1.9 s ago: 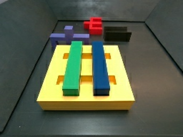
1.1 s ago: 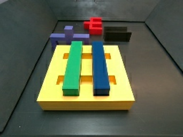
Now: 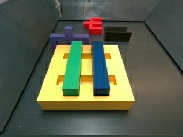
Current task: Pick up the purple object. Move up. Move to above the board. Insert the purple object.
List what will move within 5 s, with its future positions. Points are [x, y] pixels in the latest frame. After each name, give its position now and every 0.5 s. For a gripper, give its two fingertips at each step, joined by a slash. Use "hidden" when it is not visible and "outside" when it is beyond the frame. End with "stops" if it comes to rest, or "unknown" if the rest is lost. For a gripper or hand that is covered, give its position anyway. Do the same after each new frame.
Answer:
purple three-legged block: [70, 39] [70, 39] [70, 39] [70, 39] [66, 38] [64, 37] [65, 36] [63, 35] [58, 13] hidden hidden
robot gripper: [61, 17]/[84, 18] [58, 27]/[81, 28] [54, 32]/[76, 33] [52, 34]/[74, 35] [56, 34]/[71, 35] [59, 33]/[69, 34] [59, 32]/[69, 33] [58, 31]/[68, 32] outside outside outside

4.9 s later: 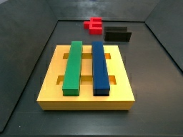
purple three-legged block: hidden [83, 0] [82, 0] [81, 0] [82, 11] [83, 27] [86, 46] [89, 57] [88, 58] [87, 58] [86, 59]
robot gripper: outside outside outside outside outside [72, 18]/[93, 18] [76, 39]/[96, 39] [79, 52]/[99, 51] [79, 53]/[98, 52] [78, 53]/[97, 52] [77, 55]/[96, 54]

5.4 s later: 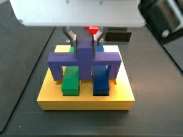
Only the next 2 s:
purple three-legged block: [85, 61] [86, 64] [87, 66] [87, 69] [87, 72]
robot gripper: [76, 57]/[94, 56] [77, 59]/[95, 59] [78, 62]/[96, 61] [79, 64]/[96, 64] [80, 67]/[97, 67]

